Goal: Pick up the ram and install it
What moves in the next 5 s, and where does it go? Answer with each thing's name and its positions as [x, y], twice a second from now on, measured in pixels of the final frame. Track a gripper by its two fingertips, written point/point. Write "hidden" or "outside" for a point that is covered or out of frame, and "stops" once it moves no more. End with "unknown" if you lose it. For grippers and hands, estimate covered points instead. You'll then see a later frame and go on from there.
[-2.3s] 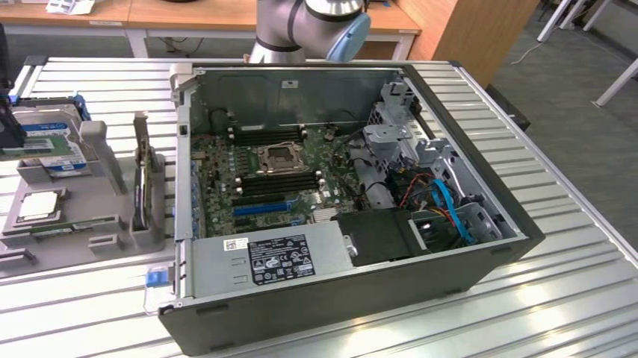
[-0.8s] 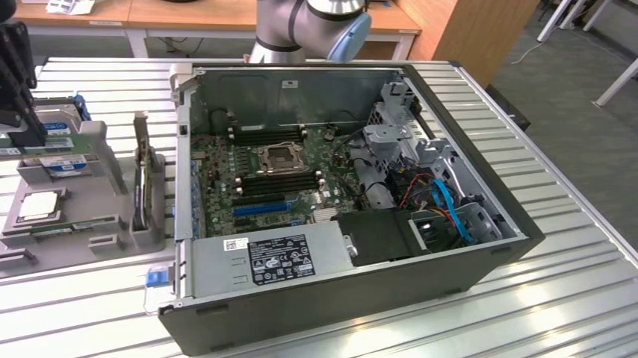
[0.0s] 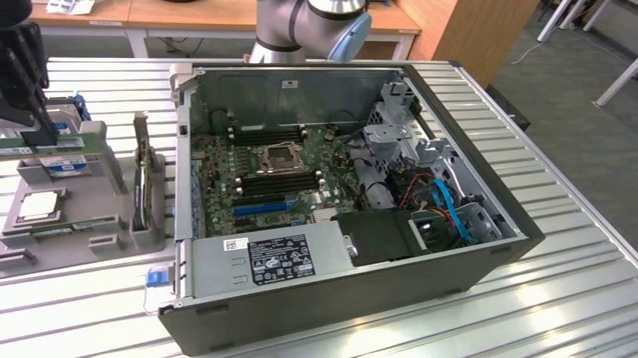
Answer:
green RAM stick: [21, 148] [28, 148] [36, 147] [44, 146] [52, 146] [60, 145] [70, 145] [80, 144] [90, 144] [100, 143] [111, 142]
black robot gripper: [43, 145]/[45, 141] [51, 145]/[53, 141] [59, 144]/[61, 140] [68, 143]/[70, 139] [76, 143]/[78, 139] [85, 143]/[87, 139] [95, 142]/[97, 138] [105, 142]/[107, 138] [115, 141]/[117, 137] [126, 140]/[128, 136] [136, 139]/[138, 135]

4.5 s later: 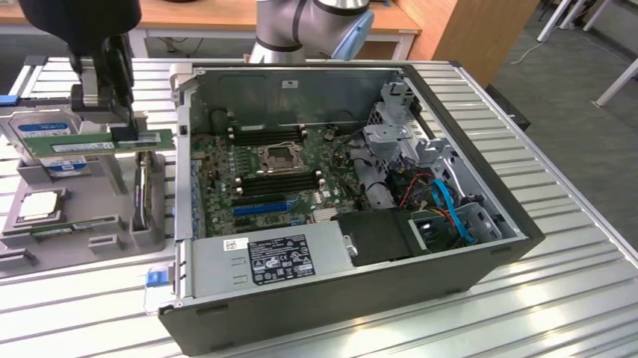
green RAM stick: [100, 143] [111, 142] [123, 142] [135, 141] [146, 140] [156, 140] [164, 140] [173, 139] [181, 139] [189, 138] [197, 138]
black robot gripper: [126, 140]/[128, 136] [136, 139]/[138, 135] [147, 139]/[149, 135] [159, 138]/[160, 134] [170, 137]/[171, 133] [179, 137]/[180, 133] [187, 137]/[188, 133] [196, 136]/[197, 132] [205, 136]/[206, 132] [213, 135]/[214, 131] [221, 135]/[222, 131]

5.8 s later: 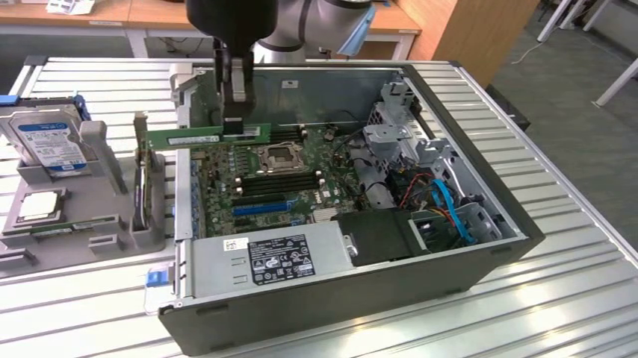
green RAM stick: [209, 137] [219, 137] [229, 136] [239, 135] [248, 135] [256, 135] [264, 134] [270, 134] [275, 133] stops
black robot gripper: [233, 134]/[234, 130] [243, 134]/[244, 130] [253, 133]/[254, 129] [263, 132]/[263, 128] [272, 132]/[272, 128] [280, 132]/[280, 128] [288, 131]/[288, 127] [294, 131]/[294, 127] [299, 130]/[299, 126] stops

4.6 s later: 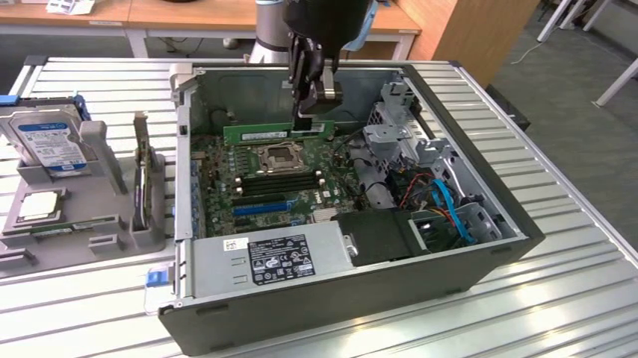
green RAM stick: [279, 133] [279, 133] [279, 131] [277, 127] [276, 124] [275, 120] [274, 116] [273, 111] [272, 107] stops
black robot gripper: [302, 130]/[302, 126] [302, 130]/[302, 126] [301, 127]/[301, 123] [300, 124]/[300, 120] [299, 120]/[299, 116] [297, 116]/[297, 112] [296, 112]/[296, 108] [294, 107]/[294, 103] [293, 103]/[293, 99] [292, 100]/[292, 96] [291, 97]/[291, 93]

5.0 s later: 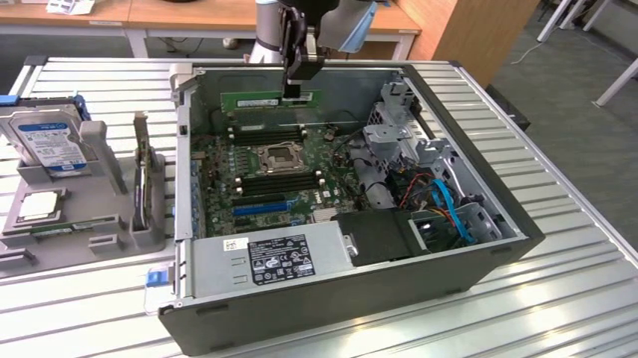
green RAM stick: [271, 102] [274, 102] [278, 101] [284, 101] [284, 101] [284, 103] [283, 108] [282, 113] [282, 118] [281, 123] [280, 128]
black robot gripper: [291, 97]/[291, 93] [294, 97]/[294, 93] [298, 97]/[298, 93] [304, 97]/[304, 93] [304, 97]/[304, 93] [304, 99]/[304, 95] [303, 104]/[303, 100] [302, 109]/[302, 105] [302, 114]/[302, 110] [301, 119]/[301, 115] [300, 124]/[300, 120]

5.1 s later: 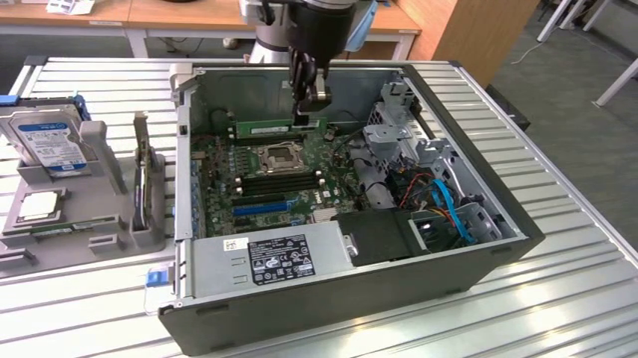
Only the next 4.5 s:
green RAM stick: [280, 129] [280, 133] [279, 136] [279, 138] [279, 141] [278, 143] stops
black robot gripper: [300, 125]/[300, 121] [299, 130]/[299, 126] [299, 133]/[299, 129] [299, 135]/[299, 131] [298, 138]/[298, 134] [298, 140]/[298, 136] stops

